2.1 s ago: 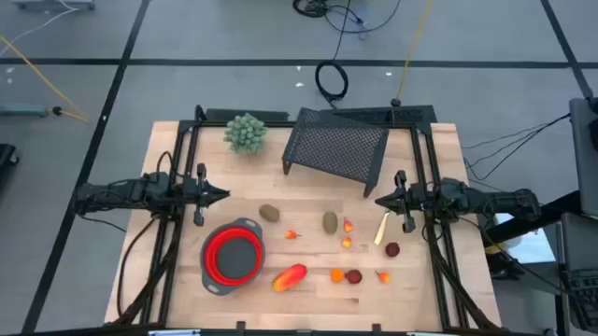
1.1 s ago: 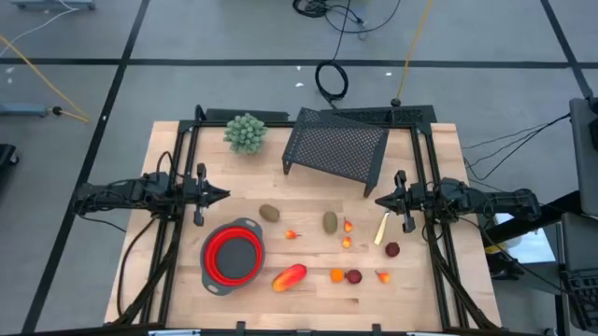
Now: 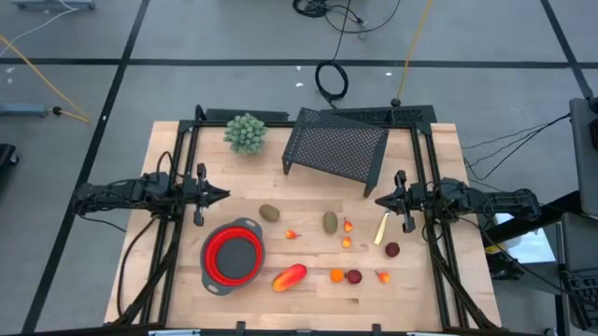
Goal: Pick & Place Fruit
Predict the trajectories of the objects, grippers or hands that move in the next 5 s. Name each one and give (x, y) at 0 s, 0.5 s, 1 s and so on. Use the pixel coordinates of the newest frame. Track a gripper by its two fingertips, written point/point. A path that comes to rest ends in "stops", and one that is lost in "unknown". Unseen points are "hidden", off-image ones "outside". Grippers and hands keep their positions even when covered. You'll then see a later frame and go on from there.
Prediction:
robot's left gripper: (230, 194)/(230, 195) (230, 194)/(230, 195) (230, 194)/(230, 195) (230, 194)/(230, 195) (227, 184)/(227, 186) (232, 181)/(232, 182) (244, 185)/(244, 187) (249, 208)/(250, 209) (264, 215)/(264, 216) (229, 219)/(230, 220) (223, 223)/(224, 224)

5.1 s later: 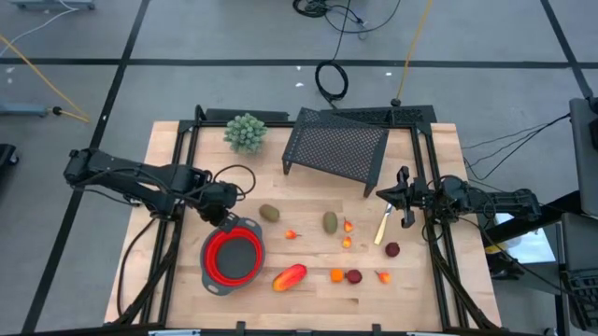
red and grey colander: (233, 256) (233, 256) (233, 256) (233, 256) (233, 256) (232, 256) (231, 256) (241, 248) (253, 239) (265, 230) (291, 192)
robot's left gripper: (223, 223)/(224, 224) (224, 222)/(225, 222) (223, 219)/(226, 221) (219, 217)/(230, 224) (209, 222)/(220, 232) (207, 234)/(219, 243) (206, 238)/(215, 244) (212, 242)/(212, 243) (225, 246)/(225, 246) (249, 213)/(249, 213) (277, 171)/(277, 171)

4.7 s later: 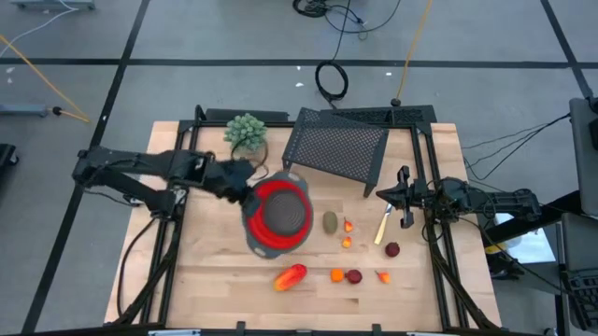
red and grey colander: (278, 214) (300, 178) (307, 161) (308, 136) (308, 111) (310, 113) (313, 121) (315, 129) (316, 131) stops
robot's left gripper: (262, 197)/(262, 197) (284, 158)/(284, 158) (292, 142)/(292, 142) (289, 126)/(289, 126) (287, 103)/(287, 103) (286, 98)/(286, 98) (291, 120)/(291, 120) (294, 126)/(294, 126) stops

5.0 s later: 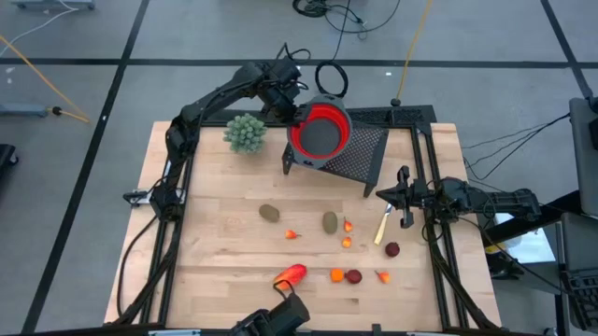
robot's left gripper: (297, 128)/(297, 128) (297, 127)/(297, 127) (295, 125)/(295, 125) (295, 124)/(298, 124) (295, 127)/(303, 129) (287, 126)/(297, 129) (284, 119)/(294, 122) (263, 117)/(273, 122) (266, 153)/(270, 168) (267, 193)/(267, 208) (269, 202)/(268, 216)

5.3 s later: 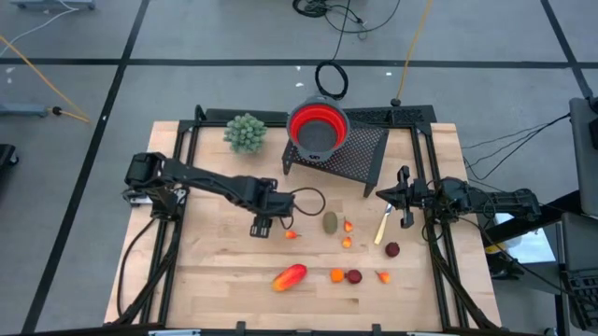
robot's left gripper: (271, 204)/(268, 218) (273, 207)/(268, 220) (275, 205)/(271, 218) (273, 208)/(269, 220) (272, 209)/(269, 222) (271, 209)/(267, 224) (273, 203)/(266, 226) (274, 202)/(266, 222) (272, 209)/(266, 222) (266, 199)/(261, 209) (286, 206)/(285, 217)

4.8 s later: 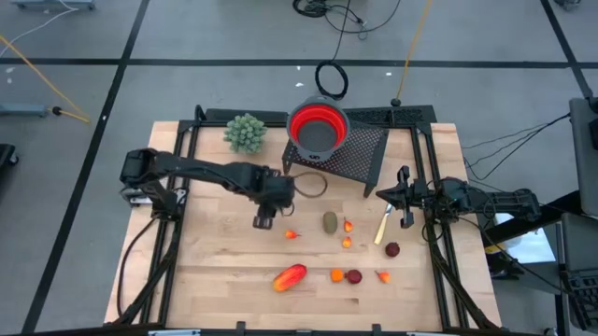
brown kiwi: hidden (300, 214) (310, 206) (317, 192) (321, 175) (322, 153) (317, 121) (310, 105) (306, 104) (312, 104) (317, 108)
robot's left gripper: (276, 199)/(274, 210) (306, 216)/(303, 225) (325, 211)/(316, 221) (319, 198)/(305, 209) (334, 163)/(328, 169) (337, 159)/(335, 166) (319, 116)/(325, 127) (309, 93)/(315, 105) (304, 99)/(310, 111) (310, 98)/(316, 110) (316, 102)/(321, 113)

